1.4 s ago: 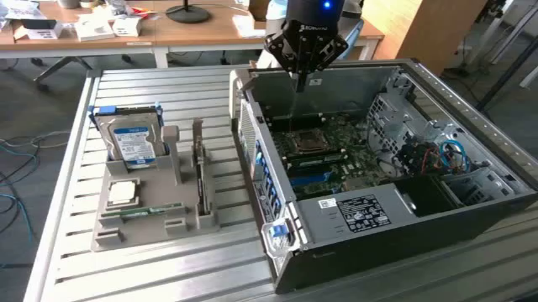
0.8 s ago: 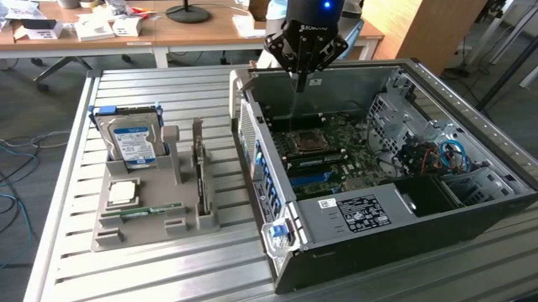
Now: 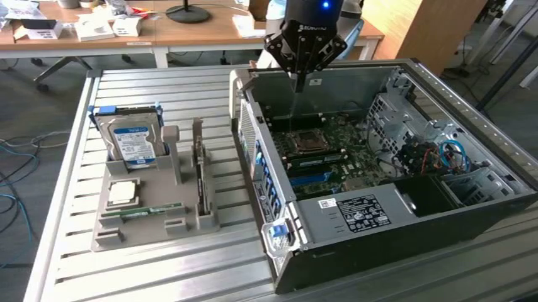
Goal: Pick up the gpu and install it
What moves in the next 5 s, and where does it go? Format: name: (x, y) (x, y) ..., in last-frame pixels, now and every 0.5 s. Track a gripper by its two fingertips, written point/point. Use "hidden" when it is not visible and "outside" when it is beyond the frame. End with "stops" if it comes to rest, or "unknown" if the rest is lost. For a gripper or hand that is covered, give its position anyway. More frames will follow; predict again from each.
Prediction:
gripper: (296, 89)/(296, 89) (293, 89)/(292, 89) (286, 90)/(286, 90) (280, 91)/(279, 91) (272, 91)/(272, 91) (264, 92)/(264, 92) (256, 93)/(256, 93) (248, 94)/(247, 94) (240, 95)/(239, 95) (231, 96)/(230, 96) (224, 96)/(224, 96)

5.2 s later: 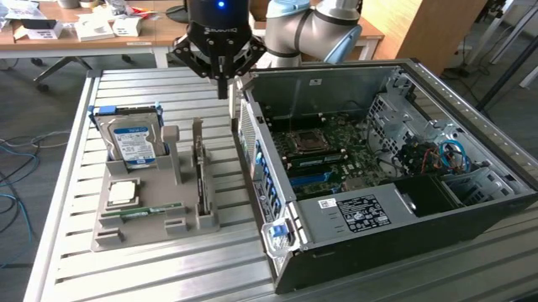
gripper: (222, 97)/(221, 97) (216, 97)/(215, 97) (209, 98)/(208, 98) (202, 99)/(201, 99) (195, 100)/(195, 100) (194, 100)/(194, 100) (194, 100)/(194, 100) (195, 101)/(194, 101) (195, 104)/(195, 104) (195, 106)/(195, 106) (196, 109)/(195, 109)

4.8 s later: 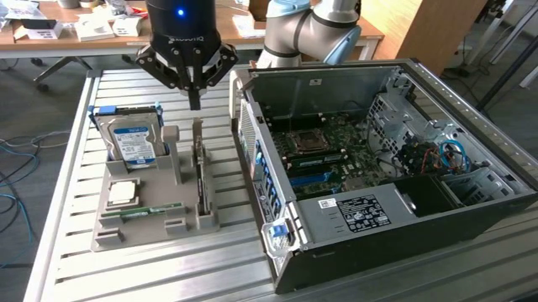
gripper: (196, 108)/(195, 108) (196, 111)/(196, 111) (197, 113)/(196, 113) (196, 115)/(196, 115) (196, 115)/(195, 115) (195, 116)/(195, 116) (195, 116)/(195, 116) (195, 116)/(195, 116) (196, 115)/(193, 116) (203, 115)/(187, 116) (209, 114)/(180, 116)

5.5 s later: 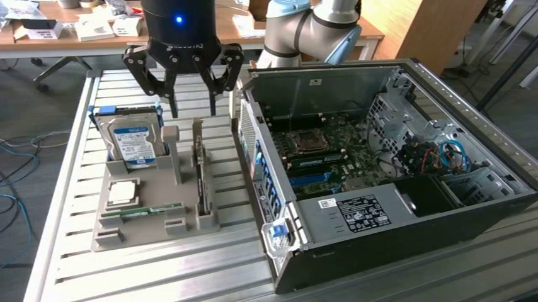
gripper: (211, 113)/(177, 115) (212, 115)/(178, 117) (212, 118)/(178, 121) (212, 121)/(179, 123) (212, 122)/(179, 125) (212, 124)/(179, 127) (212, 126)/(180, 128) stops

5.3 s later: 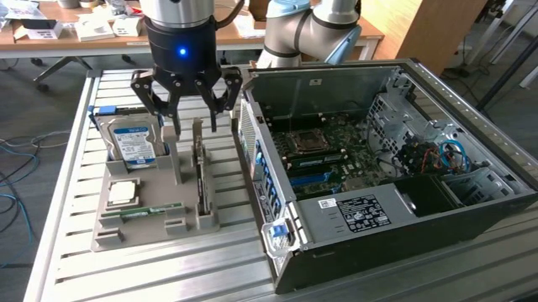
gripper: (213, 130)/(180, 132) (213, 132)/(181, 134) (213, 132)/(181, 135) (213, 133)/(181, 135) (213, 133)/(181, 136) (213, 134)/(181, 136) (213, 135)/(181, 137) (213, 135)/(181, 138) (213, 136)/(182, 138) (213, 139)/(182, 141) (213, 142)/(182, 144)

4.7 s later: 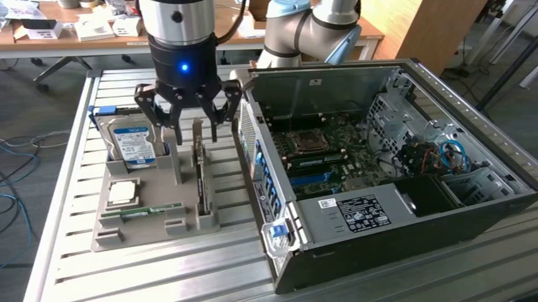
gripper: (213, 140)/(182, 143) (213, 143)/(182, 145) (214, 144)/(183, 147) (214, 145)/(183, 148) (214, 147)/(183, 150) (214, 149)/(183, 152) (214, 150)/(184, 153) (214, 151)/(184, 154) (214, 152)/(184, 155) (214, 155)/(184, 158) (215, 158)/(185, 161)

